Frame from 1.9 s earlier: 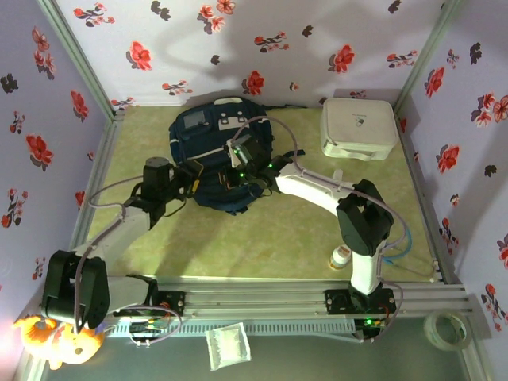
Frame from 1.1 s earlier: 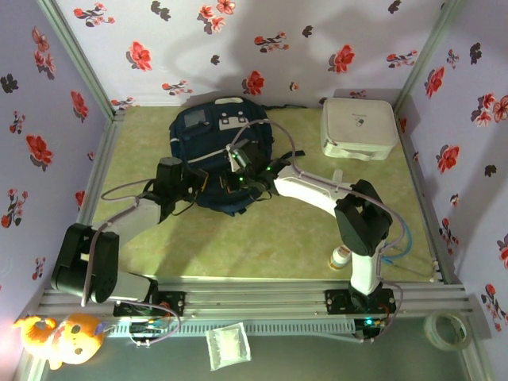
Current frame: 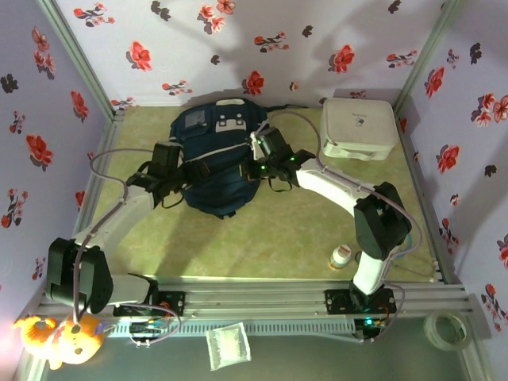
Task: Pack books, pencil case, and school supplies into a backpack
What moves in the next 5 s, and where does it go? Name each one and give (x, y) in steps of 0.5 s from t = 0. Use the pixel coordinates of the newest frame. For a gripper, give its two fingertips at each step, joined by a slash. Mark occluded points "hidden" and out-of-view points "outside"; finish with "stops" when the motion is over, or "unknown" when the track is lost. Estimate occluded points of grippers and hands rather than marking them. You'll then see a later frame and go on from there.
navy blue backpack: (220, 156) (217, 159) (217, 159) (217, 159) (217, 159) (217, 163) (217, 167) (217, 171) (217, 172) (219, 174) (227, 176)
left gripper: (207, 166)/(210, 173) (223, 170)/(224, 179) (227, 172)/(227, 179) (229, 173)/(228, 178) (230, 174)/(229, 178) (228, 177)/(229, 181) (228, 182)/(229, 185) (228, 185)/(229, 188) (227, 186)/(229, 189) (228, 186)/(229, 190) (233, 177)/(233, 183)
right gripper: (240, 167)/(242, 170) (231, 171)/(233, 173) (231, 170)/(233, 172) (232, 170)/(235, 173) (236, 170)/(238, 172) (246, 167)/(249, 169) (254, 165)/(256, 167) (256, 162)/(259, 164) (257, 159)/(259, 161) (259, 156)/(261, 158) (262, 152)/(264, 157)

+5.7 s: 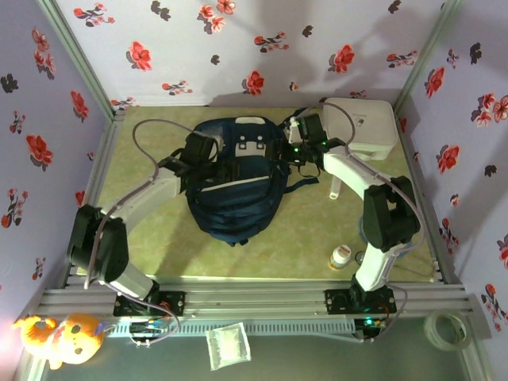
navy blue backpack: (239, 178) (237, 176) (235, 173) (236, 171) (237, 169) stops
left gripper: (239, 164)/(239, 172) (242, 155)/(242, 162) (245, 146)/(245, 151) (248, 143)/(249, 148) (252, 141)/(253, 147) (255, 140)/(256, 147) (256, 140)/(257, 146) (256, 140)/(257, 146) (255, 139)/(255, 146) (251, 141)/(252, 147) (250, 147)/(250, 153)
right gripper: (267, 148)/(268, 154) (261, 163)/(263, 169) (255, 179)/(257, 184) (252, 189)/(254, 194) (249, 198)/(252, 203) (251, 196)/(254, 202) (256, 188)/(259, 194) (254, 192)/(257, 197) (254, 189)/(257, 193) (256, 183)/(261, 184) (264, 176)/(271, 172)

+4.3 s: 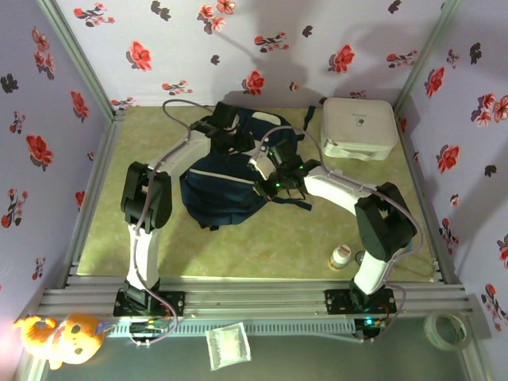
left gripper: (253, 139)/(254, 145) (249, 143)/(249, 149) (258, 157)/(256, 162) (271, 174)/(266, 176) (261, 156)/(258, 160) (255, 149)/(253, 154) stops
right gripper: (253, 187)/(256, 190) (261, 178)/(268, 175) (269, 177)/(275, 170) (276, 178)/(281, 167) (261, 178)/(270, 168) (249, 179)/(259, 169) (241, 179)/(250, 168) (241, 177)/(247, 169) (247, 188)/(251, 181) (252, 183)/(259, 172) (251, 178)/(257, 166)

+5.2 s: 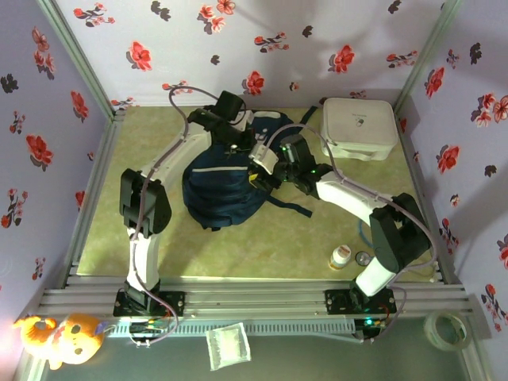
left gripper: (253, 145)/(252, 150) (251, 145)/(250, 149) (251, 144)/(249, 149) (251, 146)/(249, 150) (250, 146)/(249, 151) (251, 146)/(250, 151) (251, 146)/(250, 151) (250, 147)/(249, 151) (251, 146)/(250, 151) (256, 146)/(256, 151) (261, 146)/(262, 152)
right gripper: (249, 179)/(253, 168) (247, 173)/(251, 166) (250, 177)/(253, 168) (247, 179)/(250, 171) (247, 176)/(250, 170) (249, 177)/(252, 169) (247, 177)/(250, 169) (244, 175)/(247, 169) (248, 175)/(249, 169) (257, 176)/(255, 168) (265, 177)/(261, 167)

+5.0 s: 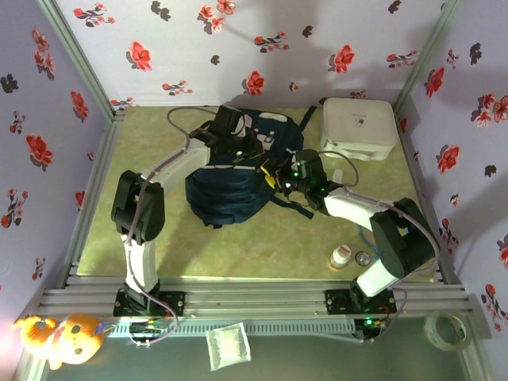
right gripper: (265, 177)/(261, 167) (264, 176)/(264, 166) (261, 176)/(261, 166) (259, 175)/(260, 164) (263, 171)/(264, 161) (270, 161)/(270, 154) (271, 165)/(271, 158) (264, 168)/(264, 159) (264, 175)/(264, 165) (260, 168)/(260, 161) (260, 171)/(265, 164)

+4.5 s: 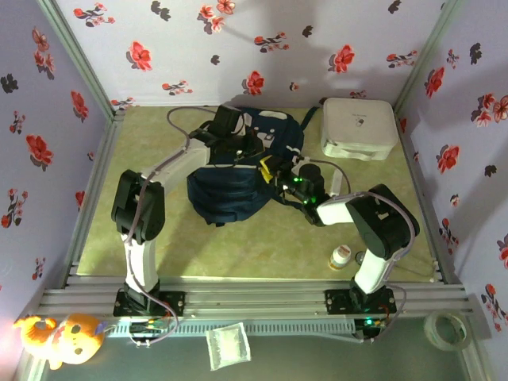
left gripper: (262, 144)/(263, 150) (262, 145)/(262, 150) (261, 145)/(262, 151) (262, 146)/(263, 151) (264, 147)/(265, 152) (268, 148)/(269, 154) (248, 146)/(250, 155) (248, 182)/(248, 194) (254, 188)/(254, 197) (246, 189)/(246, 193) (230, 186)/(230, 192)
right gripper: (260, 168)/(260, 161) (260, 171)/(265, 164) (261, 174)/(269, 168) (259, 183)/(267, 176) (257, 190)/(261, 184) (243, 201)/(247, 194) (260, 188)/(263, 177) (255, 168)/(259, 160) (260, 171)/(263, 165) (262, 171)/(264, 166) (263, 164)/(266, 160)

